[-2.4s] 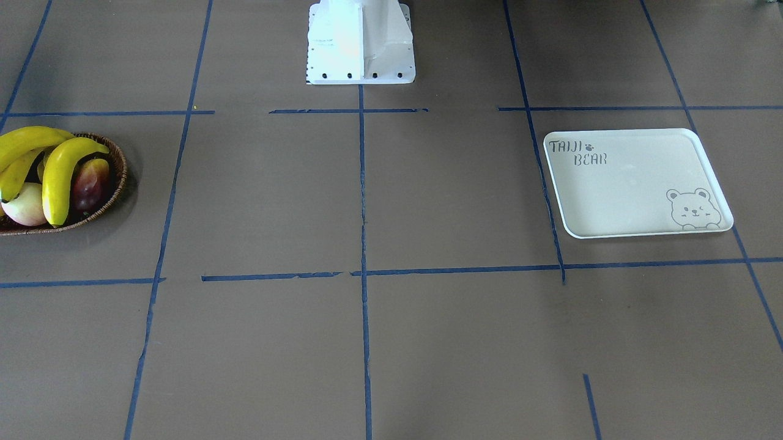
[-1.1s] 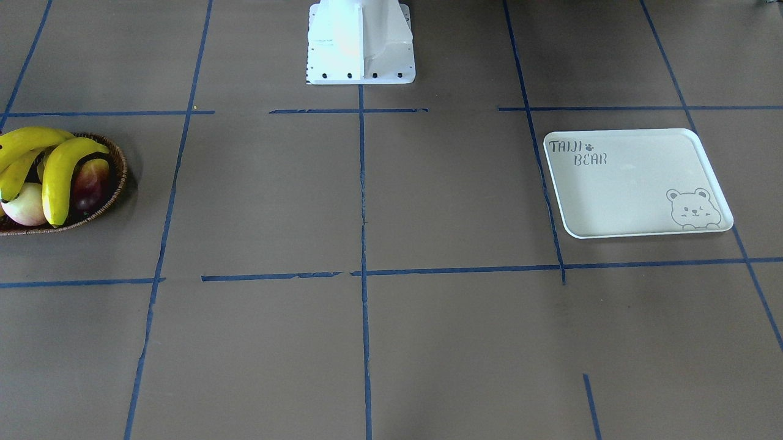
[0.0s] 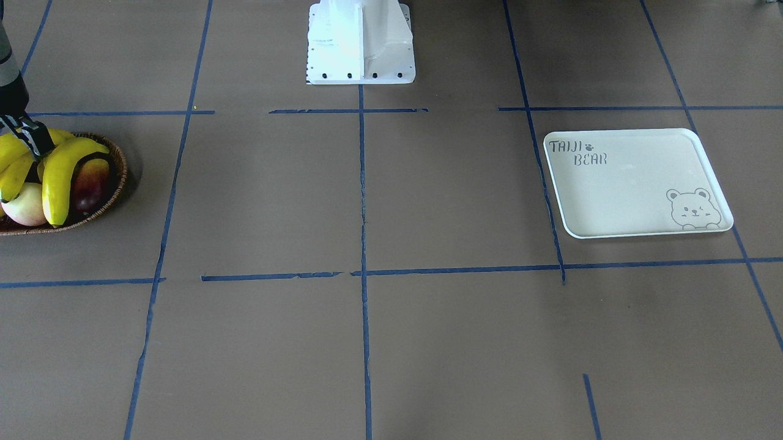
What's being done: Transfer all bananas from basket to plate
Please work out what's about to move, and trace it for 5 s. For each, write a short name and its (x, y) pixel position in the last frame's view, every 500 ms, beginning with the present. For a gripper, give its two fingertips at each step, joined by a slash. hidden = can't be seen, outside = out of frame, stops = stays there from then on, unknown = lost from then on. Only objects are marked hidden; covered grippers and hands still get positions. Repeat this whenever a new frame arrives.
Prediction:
yellow banana: (17, 145) (15, 148) (43, 153) (75, 160) (126, 163) (214, 161) (285, 154) (325, 138) (366, 122) (398, 112) (407, 119)
robot's left gripper: outside outside outside outside outside outside/(757, 150) (712, 175)/(672, 157) (614, 175)/(573, 160) (569, 170)/(528, 161) (509, 161)/(470, 157) (458, 149)/(421, 149)
robot's right gripper: (41, 158)/(2, 130) (35, 155)/(14, 140) (23, 133)/(5, 122) (62, 131)/(39, 125) (155, 144)/(132, 143) (236, 139)/(215, 144) (306, 135)/(288, 146) (352, 116)/(336, 129) (387, 95)/(372, 108) (404, 91)/(388, 105) (416, 98)/(400, 111)

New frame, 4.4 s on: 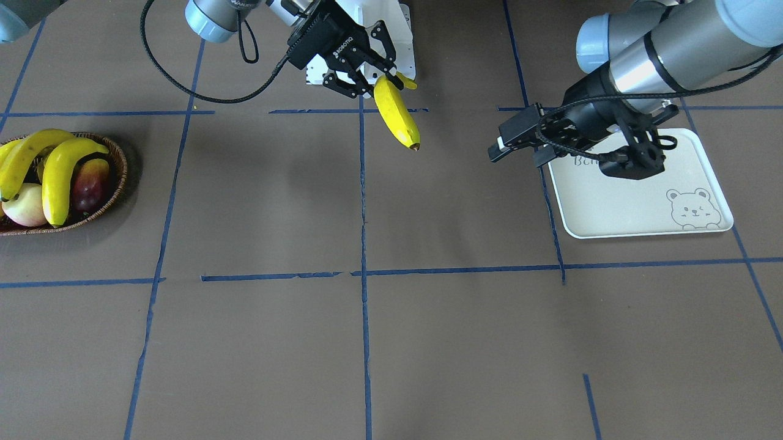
yellow banana: (395, 110) (405, 118) (409, 120) (411, 121) (412, 122) (423, 125) (444, 132) (548, 152) (637, 167) (676, 171) (689, 177)
robot's left gripper: (530, 163)/(490, 157) (470, 151)/(432, 151) (441, 147)/(403, 147) (432, 141)/(394, 140) (417, 141)/(395, 141) (413, 136)/(399, 135) (438, 148)/(424, 147) (556, 183)/(545, 187) (650, 181)/(640, 187) (683, 187)/(671, 192) (714, 193)/(701, 199)
robot's right gripper: (402, 89)/(387, 103) (413, 97)/(398, 110) (418, 98)/(402, 111) (418, 99)/(402, 112) (417, 100)/(401, 113) (418, 99)/(392, 120) (417, 92)/(377, 123) (366, 136)/(320, 153) (276, 174)/(223, 183) (216, 188)/(158, 198) (212, 188)/(154, 199)

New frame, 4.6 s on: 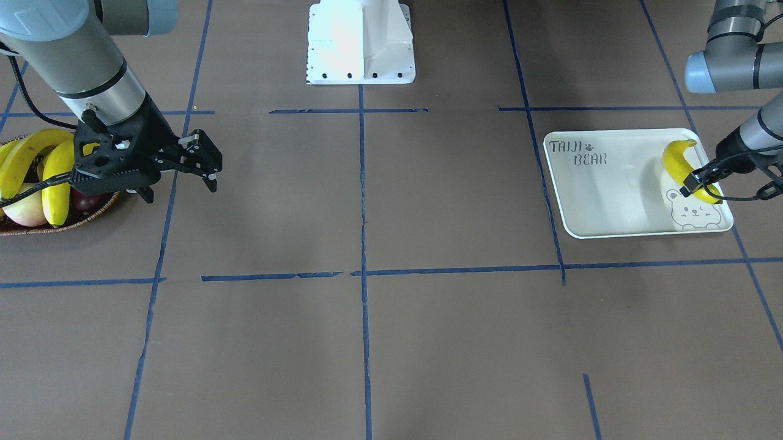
yellow banana: (686, 172) (689, 179) (692, 185) stops
yellow banana: (61, 174) (61, 174) (61, 174) (61, 174) (61, 174) (61, 174) (61, 174) (61, 172) (61, 170) (113, 173) (206, 179)
robot's left gripper: (695, 189)/(683, 194) (720, 193)/(702, 201) (756, 186)/(725, 197) (752, 186)/(719, 192) (749, 188)/(716, 192) (749, 188)/(715, 191) (749, 188)/(715, 191) (748, 188)/(714, 191) (747, 188)/(713, 191) (742, 189)/(708, 190) (680, 198)/(645, 197)
robot's right gripper: (213, 188)/(156, 198) (211, 188)/(154, 199) (193, 186)/(135, 196) (121, 157)/(65, 162) (81, 150)/(29, 149) (93, 160)/(45, 158) (93, 163)/(47, 161) (96, 164)/(59, 162) (85, 157)/(63, 156) (109, 157)/(87, 159) (213, 165)/(192, 169)

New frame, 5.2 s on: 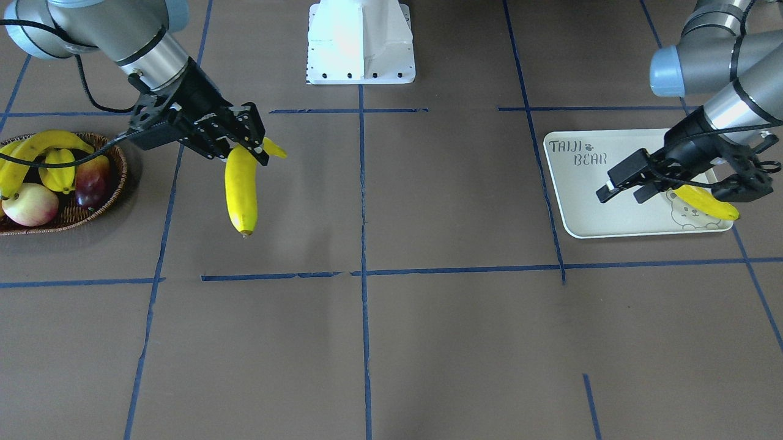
yellow banana: (243, 182) (285, 174) (326, 166) (368, 158) (378, 155) (379, 154) (400, 163) (432, 178) (464, 192) (551, 193) (603, 193)
robot's left gripper: (637, 200)/(602, 199) (518, 174)/(483, 175) (441, 161)/(406, 160) (400, 163)/(363, 163) (391, 170)/(355, 171) (383, 172)/(356, 174) (378, 173)/(361, 174) (386, 178)/(370, 179) (462, 212)/(449, 217) (569, 220)/(558, 229) (654, 204)/(643, 214)
robot's right gripper: (264, 163)/(245, 169) (346, 156)/(330, 165) (376, 146)/(360, 156) (389, 136)/(373, 147) (394, 131)/(377, 143) (394, 131)/(378, 142) (395, 129)/(374, 145) (396, 123)/(359, 150) (366, 149)/(326, 168) (296, 199)/(248, 207) (208, 217)/(154, 225)

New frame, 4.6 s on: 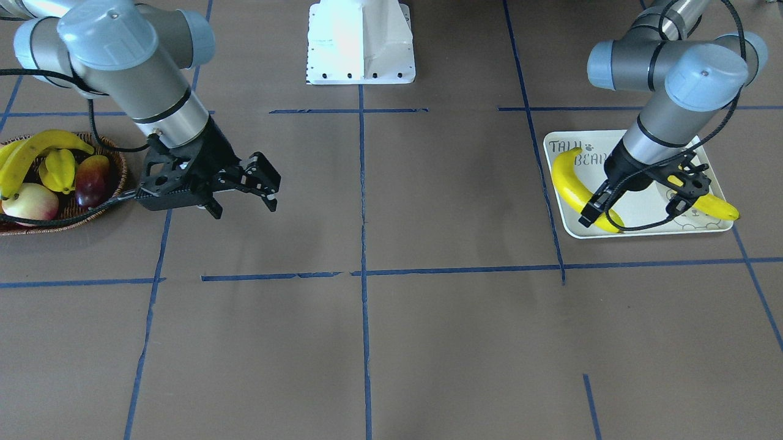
yellow banana: (579, 192) (613, 193) (647, 194) (681, 195) stops
robot's left gripper: (595, 214)/(584, 224) (670, 202)/(659, 213) (686, 210)/(675, 220) (696, 215)/(684, 225) (741, 212)/(710, 229) (735, 203)/(702, 216) (714, 192)/(680, 199) (709, 192)/(675, 198) stops
robot's right gripper: (271, 208)/(221, 215) (194, 219)/(140, 228) (184, 220)/(130, 229) (185, 219)/(131, 228) (179, 219)/(125, 228) (136, 217)/(81, 227) (67, 191)/(11, 192) (39, 158)/outside (62, 155)/(17, 141) (69, 152)/(24, 137) (66, 149)/(21, 134)

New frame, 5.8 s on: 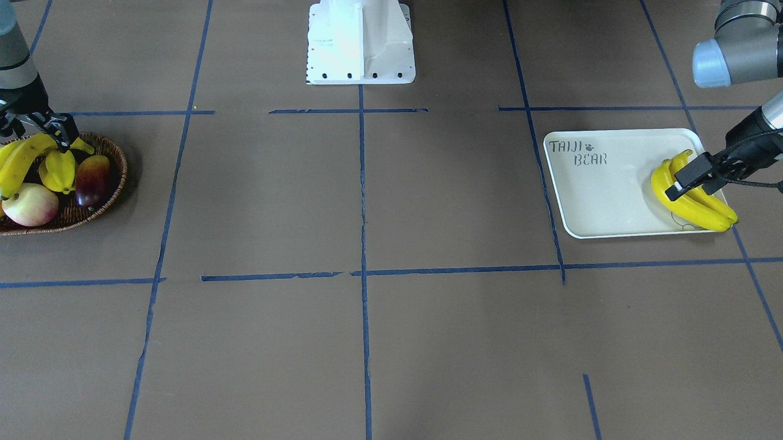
yellow banana: (29, 154) (37, 148) (43, 141) (48, 130) (85, 129) (182, 148) (253, 147) (322, 144) (348, 143) (354, 142) (356, 141)
robot's left gripper: (703, 193)/(669, 198) (700, 193)/(666, 198) (700, 194)/(666, 199) (699, 194)/(665, 199) (696, 194)/(662, 198) (653, 203)/(617, 203) (558, 197)/(521, 200) (492, 177)/(460, 190) (434, 154)/(404, 176) (404, 138)/(372, 160) (394, 132)/(361, 153)
robot's right gripper: (65, 150)/(24, 136) (63, 150)/(26, 138) (54, 149)/(31, 142) (49, 136)/(29, 129) (88, 136)/(68, 131) (188, 156)/(169, 156) (268, 153)/(249, 155) (327, 151)/(308, 154) (353, 151)/(335, 156) (358, 150)/(341, 155) (361, 148)/(343, 153)

